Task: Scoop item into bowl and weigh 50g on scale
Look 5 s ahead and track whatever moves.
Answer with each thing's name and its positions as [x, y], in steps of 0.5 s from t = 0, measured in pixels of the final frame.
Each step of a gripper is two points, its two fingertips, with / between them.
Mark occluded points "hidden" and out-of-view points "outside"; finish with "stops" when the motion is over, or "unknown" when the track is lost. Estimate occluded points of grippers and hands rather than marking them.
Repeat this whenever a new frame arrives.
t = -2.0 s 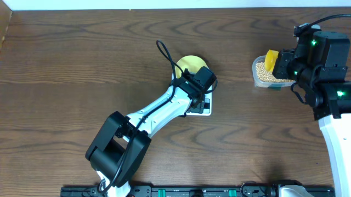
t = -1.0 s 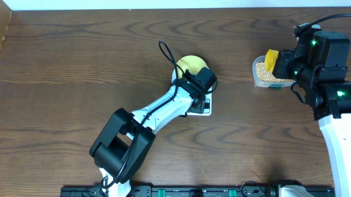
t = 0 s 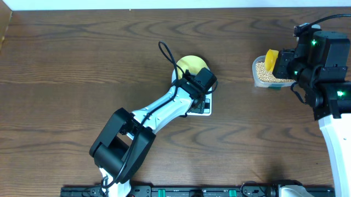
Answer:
robot's left gripper: [174, 100]/[195, 105] [173, 100]/[195, 104] [173, 100]/[195, 104] [173, 99]/[195, 103] [172, 100]/[193, 105] [170, 102]/[191, 107] [169, 103]/[191, 107] [169, 103]/[191, 107] [170, 103]/[192, 108] [179, 95]/[201, 105] [168, 93]/[190, 104]

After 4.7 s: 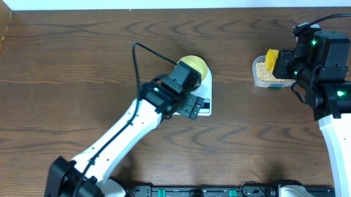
yellow measuring scoop: [276, 61] [278, 60] [281, 60] [282, 60] [281, 60] [279, 60] [279, 60] [285, 61] [287, 63] [289, 66] [292, 69]
robot's left gripper: [175, 95]/[197, 106] [166, 93]/[187, 106] [162, 91]/[183, 104] [162, 91]/[183, 104] [162, 90]/[182, 104] [157, 91]/[177, 110] [157, 91]/[177, 110] [158, 87]/[179, 105] stops
robot's right gripper: [280, 54]/[280, 54] [282, 53]/[282, 53] [285, 52]/[285, 52] [285, 52]/[285, 52] [284, 52]/[284, 52] [282, 53]/[282, 53] [282, 53]/[282, 53] [292, 53]/[292, 53] [293, 54]/[293, 54] [291, 57]/[291, 57] [294, 61]/[294, 61]

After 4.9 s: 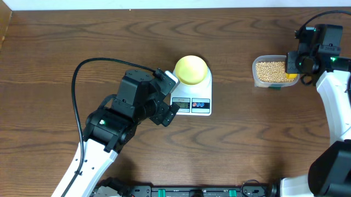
yellow measuring scoop: [292, 69] [291, 72] [290, 72] [286, 71] stops
robot's right gripper: [294, 60]/[294, 60] [290, 62]/[290, 62] [291, 62]/[291, 62] [285, 63]/[285, 63] [285, 63]/[285, 63] [282, 66]/[282, 66] [287, 67]/[287, 67] [288, 69]/[288, 69] [290, 70]/[290, 70] stops

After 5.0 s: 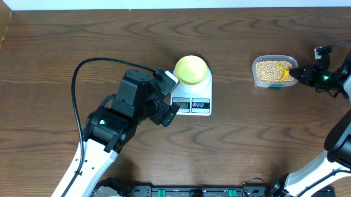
yellow measuring scoop: [285, 72] [287, 72] [290, 73] [292, 73] [293, 72] [295, 69] [296, 66] [296, 63] [284, 62] [269, 60] [253, 58]
robot's right gripper: [292, 72]/[292, 72] [295, 72]/[295, 72] [300, 72]/[300, 72] [301, 72]/[301, 72] [303, 70]/[303, 70] [308, 69]/[308, 69] [308, 66]/[308, 66] [308, 63]/[308, 63] [306, 61]/[306, 61] [287, 59]/[287, 59] [260, 57]/[260, 57]

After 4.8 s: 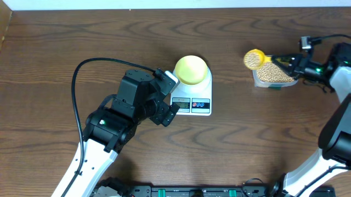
yellow measuring scoop: [261, 59] [242, 57] [224, 55] [209, 55] [201, 55] [199, 55] [199, 55] [196, 55] stops
robot's right gripper: [270, 58]/[270, 58] [250, 53]/[250, 53] [232, 51]/[232, 51] [213, 51]/[213, 51] [208, 51]/[208, 51] [206, 52]/[206, 52] [206, 52]/[206, 52] [204, 53]/[204, 53] [199, 55]/[199, 55] stops

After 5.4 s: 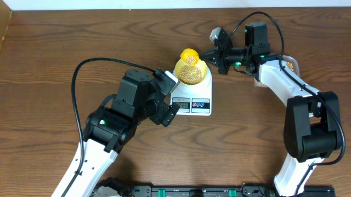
yellow measuring scoop: [194, 56] [194, 56] [194, 56] [194, 55] [194, 55] [192, 55] [196, 49] [220, 43] [256, 49] [287, 63] [281, 71]
robot's right gripper: [200, 56]/[200, 56] [200, 56]/[200, 56] [200, 56]/[200, 56] [200, 56]/[200, 56] [200, 56]/[200, 56] [199, 55]/[199, 55] [204, 45]/[204, 45] [226, 36]/[226, 36] [262, 47]/[262, 47] [292, 60]/[292, 60] [281, 71]/[281, 71]

